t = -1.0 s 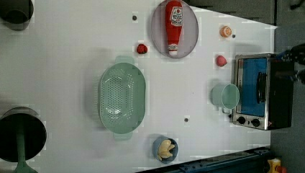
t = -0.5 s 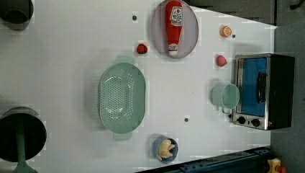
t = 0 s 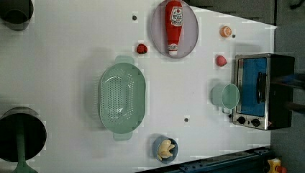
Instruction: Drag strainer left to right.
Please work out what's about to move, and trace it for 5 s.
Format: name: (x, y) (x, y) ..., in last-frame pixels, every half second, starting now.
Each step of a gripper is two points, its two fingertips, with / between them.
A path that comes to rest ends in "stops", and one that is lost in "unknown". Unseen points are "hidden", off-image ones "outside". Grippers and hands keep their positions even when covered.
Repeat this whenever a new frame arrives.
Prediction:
green oval strainer: (122, 98) (122, 98) (122, 98) (122, 98) (126, 101) (132, 100) (150, 96) (164, 96) (178, 95) (189, 93) (200, 91)
black robot gripper: (272, 80)/(284, 106) (163, 101)/(182, 122) (143, 88)/(154, 113) (127, 82)/(132, 106) (127, 94)/(132, 116) (135, 87)/(138, 109) (151, 85)/(153, 107) (166, 84)/(167, 104) (179, 83)/(180, 102) (190, 81)/(191, 101) (200, 80)/(201, 99)

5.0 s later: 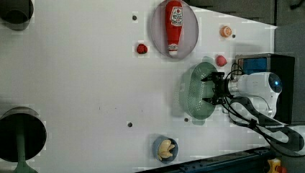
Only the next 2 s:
black robot gripper: (201, 80)/(202, 99) (205, 79)/(209, 98) (239, 71)/(245, 93) (283, 69)/(291, 93) (295, 74)/(304, 97)

